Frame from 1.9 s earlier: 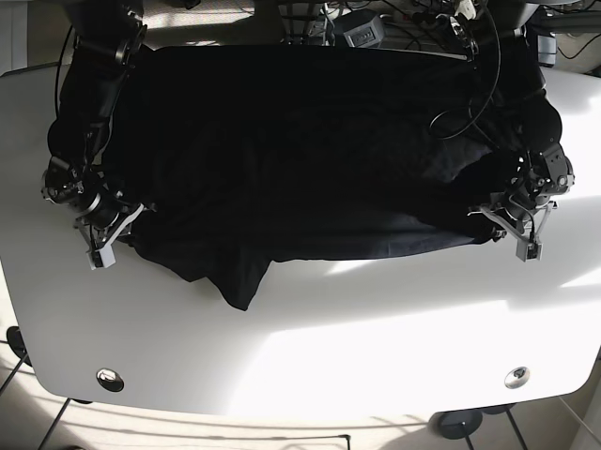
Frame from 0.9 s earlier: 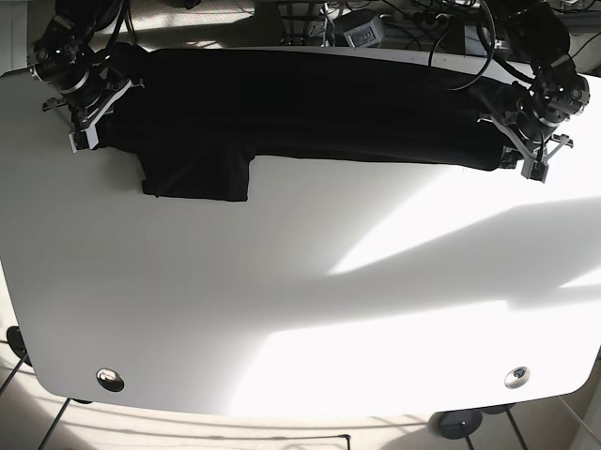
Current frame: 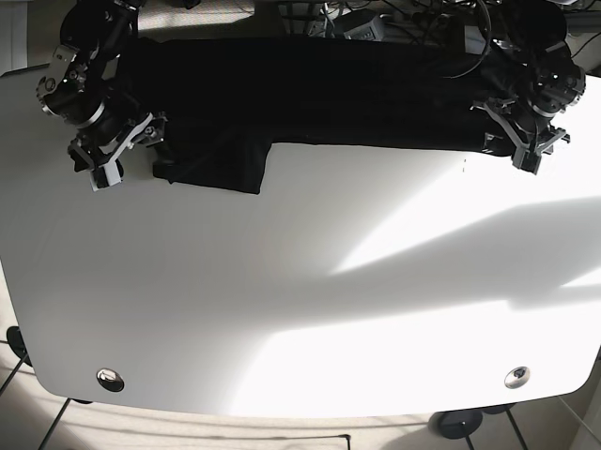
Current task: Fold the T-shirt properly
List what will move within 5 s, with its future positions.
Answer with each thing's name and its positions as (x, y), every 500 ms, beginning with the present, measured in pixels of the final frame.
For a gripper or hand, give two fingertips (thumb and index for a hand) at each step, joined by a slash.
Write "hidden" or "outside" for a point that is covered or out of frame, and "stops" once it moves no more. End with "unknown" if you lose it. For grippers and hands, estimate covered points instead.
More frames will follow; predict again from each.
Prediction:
black T-shirt: (300, 98) (300, 98) (300, 98) (300, 98) (300, 98) (303, 97) (308, 93) (310, 91) (318, 109) (321, 137) (317, 161)
robot's left gripper: (513, 160)/(489, 152) (512, 140)/(489, 134) (513, 136)/(491, 130) (513, 136)/(491, 130) (513, 136)/(491, 130) (513, 136)/(491, 130) (520, 136)/(498, 130) (523, 135)/(501, 129) (523, 135)/(501, 129) (504, 197)/(483, 193) (552, 184)/(527, 190)
robot's right gripper: (168, 163)/(121, 174) (198, 159)/(178, 163) (176, 121)/(174, 121) (165, 175)/(127, 176) (197, 174)/(170, 171) (185, 182)/(184, 182) (188, 104)/(187, 104) (151, 96)/(110, 94) (189, 94)/(180, 97) (181, 186)/(173, 187) (179, 183)/(171, 185)

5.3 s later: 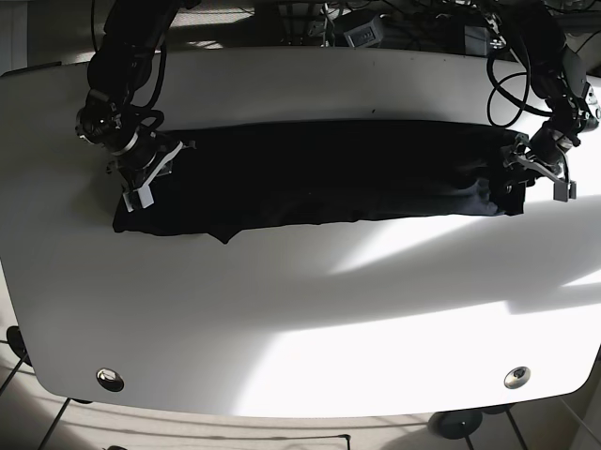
black T-shirt: (315, 176) (302, 174) (258, 180) (256, 181) (255, 181) (255, 181) (250, 184) (242, 187) (237, 192) (303, 200) (296, 201)
robot's left gripper: (521, 183)/(498, 189) (463, 187)/(460, 186) (331, 209)/(328, 208) (303, 220)/(278, 213) (285, 235)/(258, 220) (367, 210)/(366, 209) (390, 205)/(390, 205) (371, 204)/(371, 204) (353, 199)/(353, 199) (341, 196)/(340, 196) (340, 196)/(340, 196)
robot's right gripper: (179, 183)/(171, 185) (179, 184)/(171, 185) (183, 184)/(175, 186) (183, 184)/(175, 186) (182, 189)/(174, 190) (118, 195)/(87, 182) (173, 199)/(145, 189) (166, 186)/(163, 185) (156, 214)/(153, 215) (314, 211)/(311, 213) (334, 210)/(292, 228)

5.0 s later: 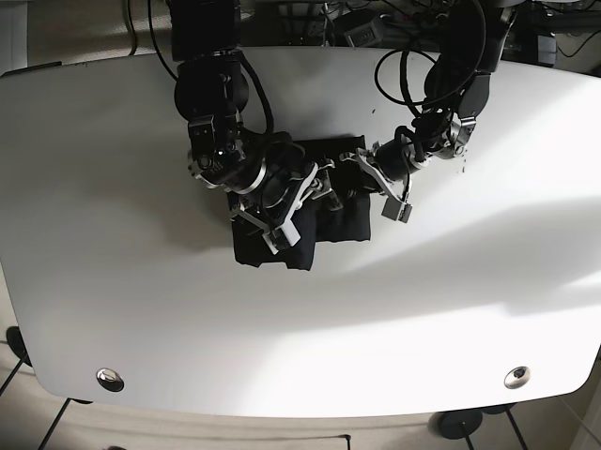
black T-shirt: (296, 201) (299, 201) (299, 201) (299, 201) (298, 201) (295, 201) (301, 196) (301, 196) (308, 210) (320, 228) (320, 228)
robot's left gripper: (340, 196)/(340, 196) (353, 198)/(353, 198) (471, 229)/(471, 229) (487, 227)/(486, 227) (355, 207)/(355, 207) (325, 190)/(325, 190) (378, 186)/(377, 186) (348, 156)/(348, 156) (368, 212)/(368, 212) (386, 285)/(386, 285) (341, 211)/(340, 211)
robot's right gripper: (334, 210)/(292, 228) (353, 201)/(309, 233) (321, 188)/(297, 198) (379, 149)/(359, 163) (277, 233)/(255, 241) (233, 256)/(225, 256) (235, 247)/(226, 248) (229, 268)/(221, 269) (230, 233)/(222, 236) (249, 196)/(240, 199) (280, 268)/(271, 272)

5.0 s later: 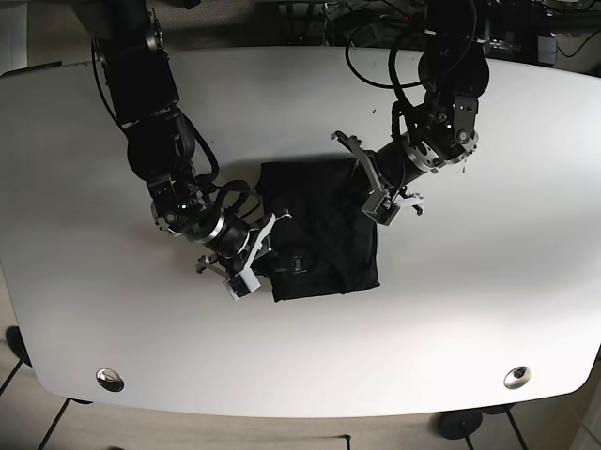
black T-shirt: (320, 228) (316, 232) (316, 232) (336, 226) (439, 201) (542, 175) (583, 165) stops
robot's left gripper: (341, 211)/(340, 211) (347, 177)/(346, 177) (351, 246)/(347, 244) (320, 266)/(291, 260) (414, 223)/(390, 210) (592, 175)/(571, 170) (562, 233)/(537, 224) (427, 172)/(399, 166) (436, 41)/(406, 37) outside outside
robot's right gripper: (280, 268)/(271, 272) (269, 265)/(261, 268) (204, 289)/(194, 291) (165, 259)/(155, 259) (162, 257)/(151, 258) (176, 219)/(166, 220) (173, 199)/(163, 200) (155, 133)/(145, 133) (147, 51)/(139, 50) outside outside

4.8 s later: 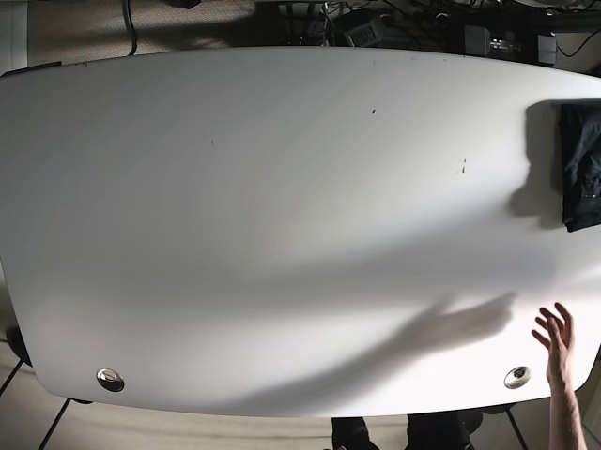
black T-shirt: (583, 165) (584, 167) (570, 294) hidden hidden hidden hidden hidden hidden hidden hidden
hand on the left: outside outside (311, 436)/(278, 444) (295, 431)/(290, 436) (274, 425)/(306, 425) outside outside outside outside outside outside
hand on the right: (550, 319)/(557, 304) (582, 245)/(590, 235) (578, 349)/(585, 341) outside outside outside outside outside outside outside outside
robot's left gripper: outside outside (431, 5)/(409, 4) (415, 9)/(393, 8) outside outside (473, 22)/(441, 18) (481, 109)/(446, 106) (487, 143)/(441, 141) (486, 147)/(442, 146) (483, 149)/(439, 147)
robot's right gripper: outside outside (206, 3)/(199, 2) (200, 11)/(192, 11) outside outside outside (142, 89)/(131, 90) (182, 197)/(143, 202) (194, 261)/(157, 269) (197, 219)/(164, 225)

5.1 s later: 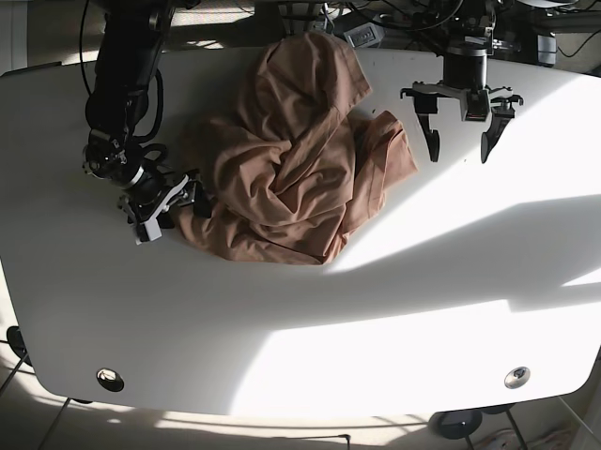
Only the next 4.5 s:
peach T-shirt with emoji print: (287, 163) (286, 167) (264, 181) (255, 185) (258, 187) (266, 213) (333, 349) (296, 352) (313, 299) (329, 246)
robot's left gripper: (482, 149)/(439, 147) (441, 141)/(398, 134) (401, 129)/(360, 117) (366, 95)/(332, 76) (355, 109)/(353, 108) (437, 199)/(435, 198) (519, 415)/(516, 414) (550, 397)/(547, 396) (473, 203)/(471, 202) (508, 204)/(506, 203)
robot's right gripper: (204, 215)/(172, 222) (184, 234)/(182, 235) (136, 324)/(133, 326) (136, 319)/(133, 321) (136, 314)/(133, 315) (114, 351)/(111, 352) outside (81, 425)/(77, 426) (125, 193)/(122, 193) (152, 143)/(149, 143)

